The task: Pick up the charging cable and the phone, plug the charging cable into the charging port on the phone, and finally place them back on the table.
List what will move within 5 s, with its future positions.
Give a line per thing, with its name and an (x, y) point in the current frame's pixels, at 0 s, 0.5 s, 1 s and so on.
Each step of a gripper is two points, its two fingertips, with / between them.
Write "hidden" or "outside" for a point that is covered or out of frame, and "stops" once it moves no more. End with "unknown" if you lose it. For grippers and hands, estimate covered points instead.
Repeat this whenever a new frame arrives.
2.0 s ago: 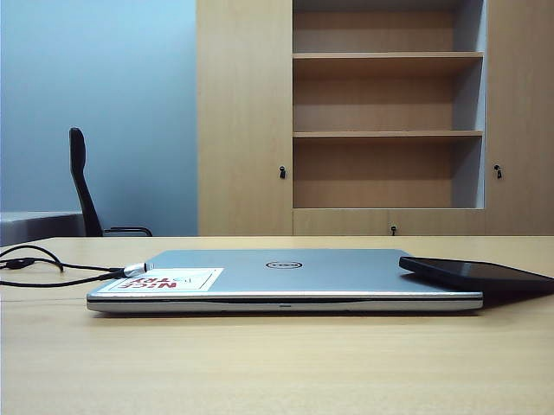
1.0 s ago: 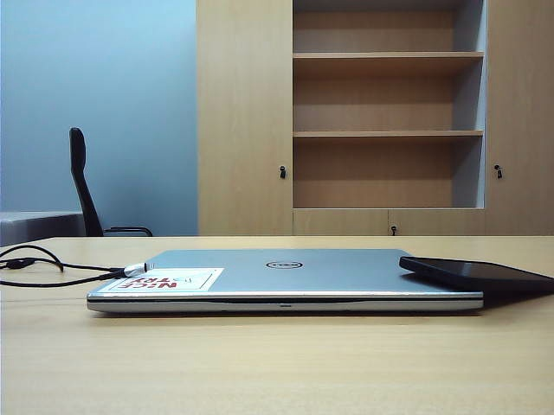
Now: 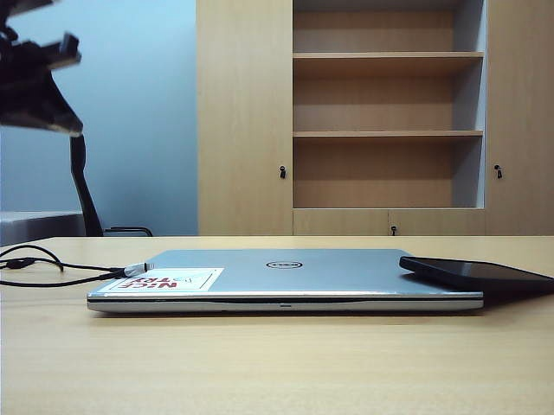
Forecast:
black charging cable: (59, 271) (59, 271) (59, 271) (59, 271) (59, 271) (59, 272) (60, 272) (61, 272) (58, 256) (53, 224) (63, 214)
robot's left gripper: (73, 123)/(75, 123) (80, 196)/(83, 196) (81, 230)/(82, 231) (85, 253)/(86, 255) (82, 242)/(89, 269) (90, 256)/(95, 286) (98, 261)/(104, 291) (102, 274)/(105, 289) (104, 265)/(105, 268) (100, 162)/(104, 162) (139, 159)/(143, 157)
robot's right gripper: outside outside outside outside outside outside outside outside outside (476, 10)/(476, 10) (513, 27)/(513, 27)

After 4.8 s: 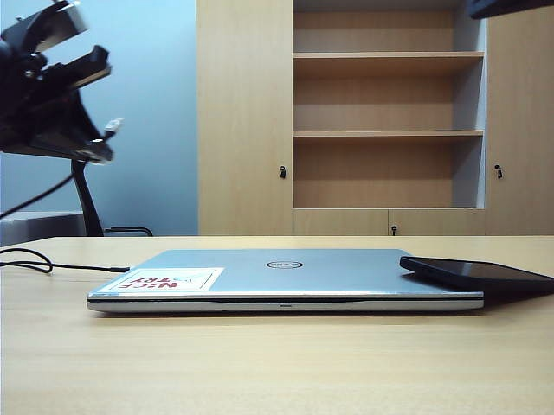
black charging cable: (52, 216) (75, 211) (85, 209) stops
black smartphone: (479, 274) (479, 274) (479, 274) (479, 274) (479, 274) (479, 274) (476, 273) (473, 271) (464, 266) (455, 259) (458, 238)
robot's left gripper: (103, 154)/(106, 153) (179, 155)/(182, 153) stops
robot's right gripper: (488, 16)/(488, 16) (535, 48)/(535, 48) outside (511, 171)/outside (502, 235)/(552, 286) (488, 264)/(537, 316) (465, 260)/(507, 313) (468, 258)/(508, 310) (474, 263)/(507, 304) (486, 272)/(504, 293) (482, 250)/(486, 255)

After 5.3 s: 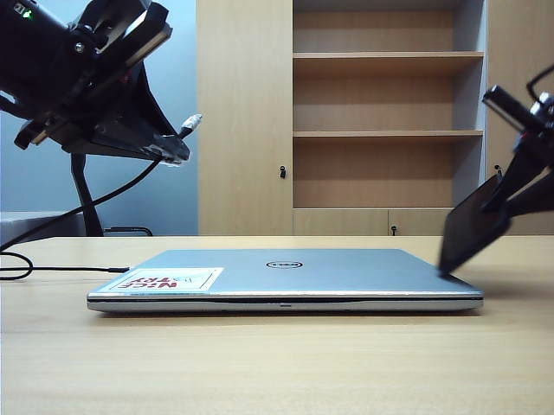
black charging cable: (85, 209) (85, 209) (85, 209) (85, 210) (96, 223) (109, 243) (112, 263) (114, 271) (117, 284) (117, 279) (117, 278)
black smartphone: (474, 224) (517, 227) (521, 264) (520, 266) (465, 214) (396, 157) (357, 144) (309, 159) (286, 176) stops
robot's left gripper: (181, 154)/(185, 153) (181, 154)/(185, 153) (181, 154)/(185, 153) (181, 155)/(185, 153) (190, 162)/(194, 160) (233, 200)/(237, 197) (239, 227)/(244, 223) (245, 226)/(249, 222) (251, 253)/(256, 250) (259, 239)/(263, 236) (259, 239)/(263, 236)
robot's right gripper: (496, 220)/(502, 224) outside outside (552, 265)/outside (552, 274)/outside (376, 151)/(378, 154) (340, 143)/(342, 146) (281, 164)/(283, 167) (274, 182)/(275, 185) stops

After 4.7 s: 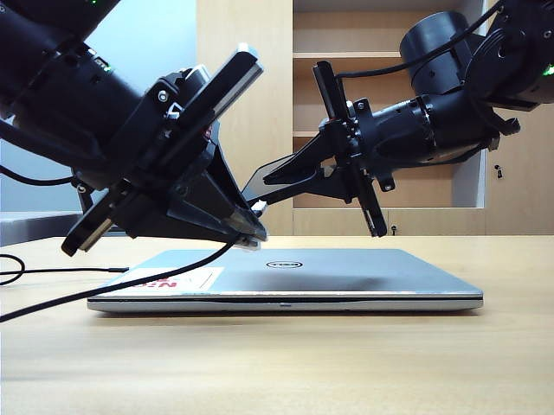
black charging cable: (117, 278) (117, 278) (117, 278) (117, 277) (118, 277) (119, 277) (121, 281) (154, 291) (222, 307) (266, 322) (265, 331)
black smartphone: (287, 180) (286, 179) (284, 179) (283, 177) (283, 172) (282, 167) (282, 168) (340, 170) (445, 169) (499, 188) (495, 244)
robot's left gripper: (259, 239)/(263, 236) (259, 239)/(263, 235) (259, 238)/(264, 234) (261, 236)/(265, 232) (267, 226)/(271, 222) (269, 225)/(273, 221) (261, 221)/(285, 196) (253, 189)/(289, 153) (259, 143)/(262, 140) (210, 140)/(213, 138) (208, 145)/(211, 143)
robot's right gripper: (273, 185)/(275, 188) (273, 185)/(275, 188) (267, 187)/(268, 190) (265, 186)/(266, 190) (260, 178)/(261, 181) (255, 173)/(256, 177) (256, 175)/(258, 179) (306, 167)/(308, 169) (450, 175)/(452, 178) (493, 203)/(495, 205) (492, 274)/(495, 276)

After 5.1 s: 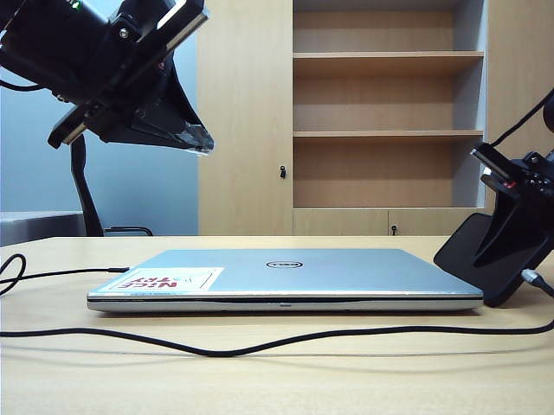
black smartphone: (493, 259) (496, 281) stops
robot's left gripper: (208, 145)/(211, 143) (207, 139)/(210, 137) (163, 13)/(165, 10) (102, 87)/(105, 86) (72, 115)/(75, 114) (67, 124)/(70, 123) (30, 62)/(33, 61) outside outside outside outside
robot's right gripper: (491, 277)/(494, 279) (498, 222)/(526, 233) (488, 114)/(489, 115) (459, 82)/(460, 82) (479, 110)/(479, 110) (484, 142)/(484, 142) stops

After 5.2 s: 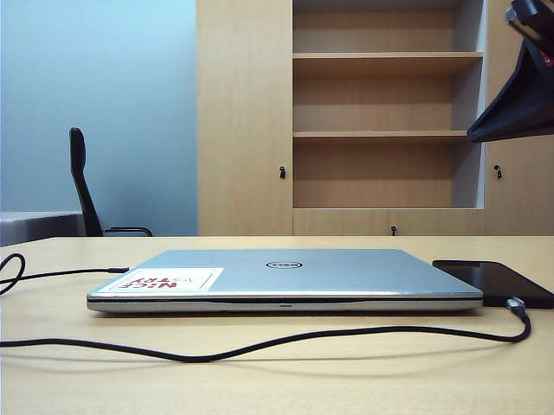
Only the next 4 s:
robot's right gripper: (484, 142)/(484, 142) (484, 141)/(484, 142) (484, 142)/(484, 142) (501, 69)/(501, 69) outside outside outside outside outside

